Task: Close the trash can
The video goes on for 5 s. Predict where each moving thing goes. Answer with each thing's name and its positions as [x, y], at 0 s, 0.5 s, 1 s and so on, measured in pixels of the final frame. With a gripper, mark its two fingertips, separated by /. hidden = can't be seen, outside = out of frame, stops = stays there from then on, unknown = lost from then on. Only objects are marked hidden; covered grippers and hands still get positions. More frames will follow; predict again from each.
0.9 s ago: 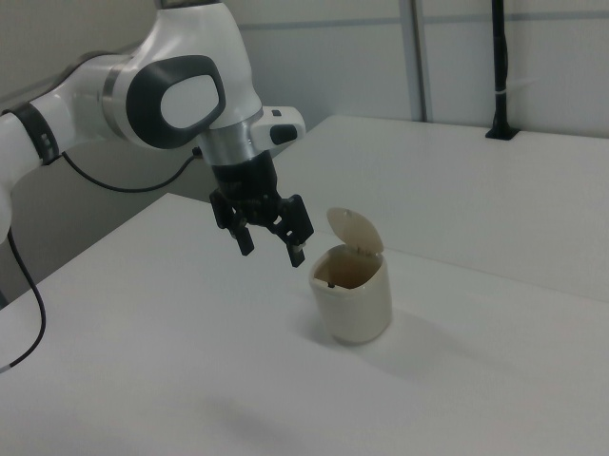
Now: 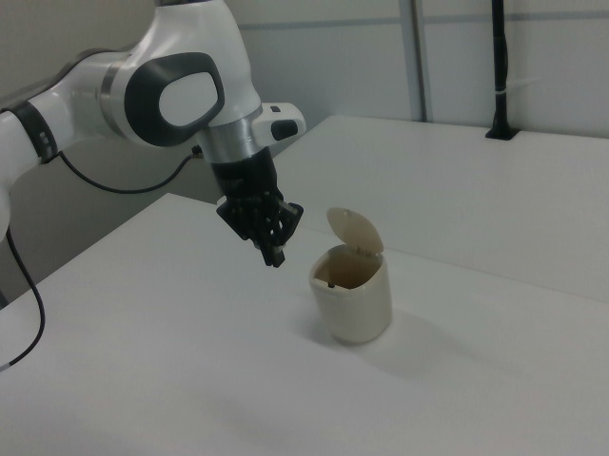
cream trash can lid: [355, 231] [355, 231] [355, 231] [352, 242] [349, 255] [347, 265] stops
gripper: [283, 264]/[274, 263] [308, 197]/[308, 197] [359, 172]/[358, 172] [356, 201]/[355, 201] [344, 239]/[343, 239] [342, 272]/[342, 271] [342, 273]/[341, 273] [297, 258]/[296, 258] [280, 260]/[268, 256] [295, 266]/[258, 255] [297, 264]/[253, 251]

